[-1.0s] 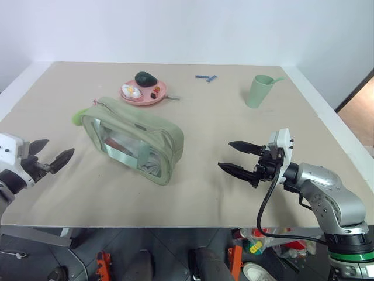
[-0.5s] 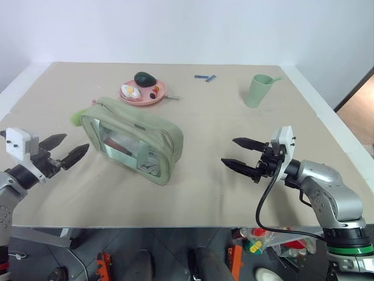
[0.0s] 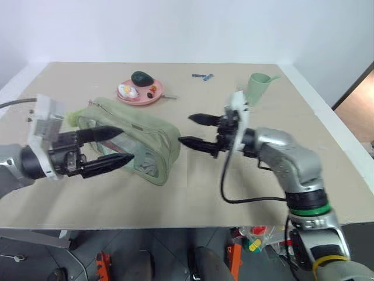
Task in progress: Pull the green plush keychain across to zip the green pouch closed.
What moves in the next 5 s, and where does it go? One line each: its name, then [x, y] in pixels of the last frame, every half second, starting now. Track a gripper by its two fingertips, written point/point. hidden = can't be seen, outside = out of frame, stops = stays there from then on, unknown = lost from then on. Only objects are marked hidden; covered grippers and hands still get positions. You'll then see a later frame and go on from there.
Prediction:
green zip pouch: [131, 140] [130, 140] [150, 138] [163, 134] [164, 133] [162, 132] [166, 132] [183, 128] stops
green plush keychain: [76, 118] [77, 117] [98, 118] [111, 116] [114, 116] [111, 116] [116, 118] [131, 126] [130, 125] [129, 124] [152, 83]
left gripper: [124, 131]/[134, 156] [130, 140]/[142, 165] [141, 145]/[153, 172] [153, 142]/[167, 167] [158, 142]/[171, 167] [162, 145]/[174, 172] [160, 145]/[172, 170] [157, 144]/[171, 170] [114, 118]/[134, 131] [127, 127]/[132, 130] [149, 84]/[153, 87]
right gripper: [188, 117]/[177, 139] [173, 121]/[162, 133] [193, 121]/[188, 130] [215, 85]/[206, 106] [218, 98]/[208, 117] [204, 123]/[193, 138] [210, 127]/[203, 132] [228, 117]/[221, 122] [226, 121]/[219, 126] stops

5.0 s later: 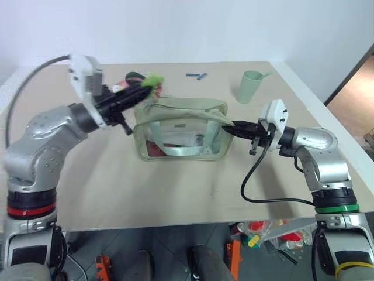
green zip pouch: [183, 129] [183, 129] [183, 129] [184, 129] [187, 130] [190, 130] [192, 130] stops
green plush keychain: [152, 83] [157, 92] [162, 102] [163, 102] [166, 103] [173, 99] [185, 89] [217, 82] [230, 106] [244, 130] [245, 149]
left gripper: [149, 84]/[153, 87] [139, 100]/[149, 112] [130, 116]/[146, 138] [134, 115]/[148, 128] [141, 119]/[148, 124] [145, 120]/[150, 122] [146, 119]/[151, 121] [147, 118]/[153, 121] [148, 119]/[157, 125] [149, 120]/[162, 128] [145, 118]/[160, 130]
right gripper: [228, 121]/[221, 127] [228, 121]/[221, 127] [228, 122]/[221, 128] [216, 113]/[208, 125] [183, 90]/[174, 117] [169, 87]/[160, 112] [181, 84]/[175, 97] [216, 79]/[210, 86] [236, 93]/[227, 103] [257, 107]/[244, 120] [275, 107]/[257, 126]

